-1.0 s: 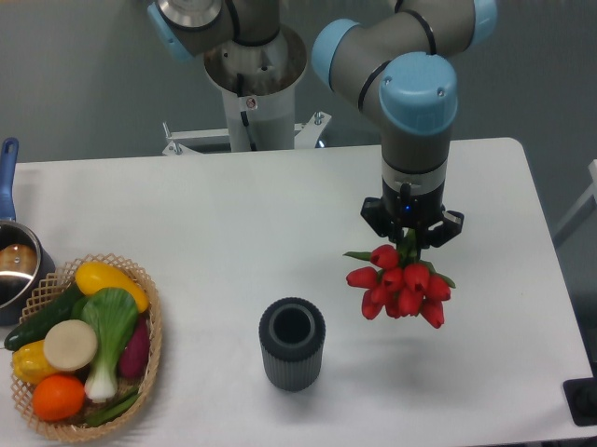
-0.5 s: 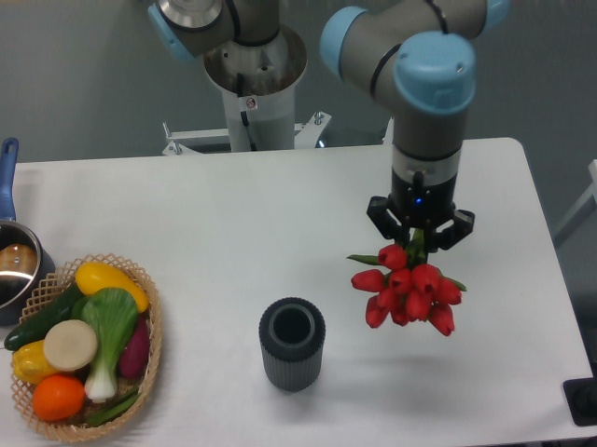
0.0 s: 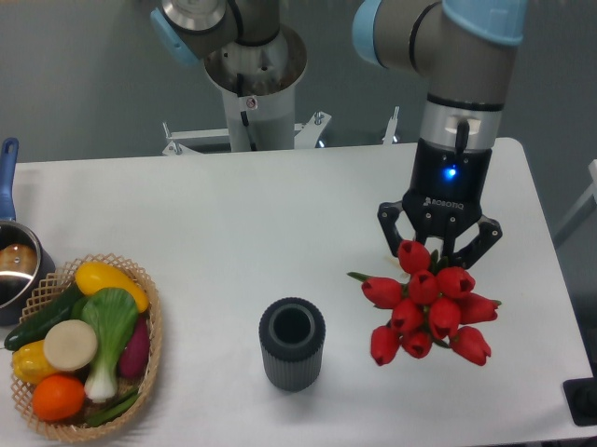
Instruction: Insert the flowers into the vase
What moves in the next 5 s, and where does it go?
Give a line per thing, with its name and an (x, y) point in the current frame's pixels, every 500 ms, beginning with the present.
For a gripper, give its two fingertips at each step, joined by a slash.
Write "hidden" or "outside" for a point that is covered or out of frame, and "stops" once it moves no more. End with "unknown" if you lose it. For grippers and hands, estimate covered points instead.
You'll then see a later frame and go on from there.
red tulip bouquet: (427, 298) (373, 299) (339, 303) (322, 309) (303, 316) (295, 320) (302, 319) (309, 314) (310, 309) stops
gripper: (429, 292)/(429, 292) (358, 304)/(358, 304) (326, 316)/(326, 316) (315, 321)/(315, 321) (298, 321)/(298, 321) (296, 329)/(286, 321) (322, 336)/(280, 304) (340, 330)/(287, 296) (381, 313)/(324, 283) (444, 283)/(382, 268) unknown

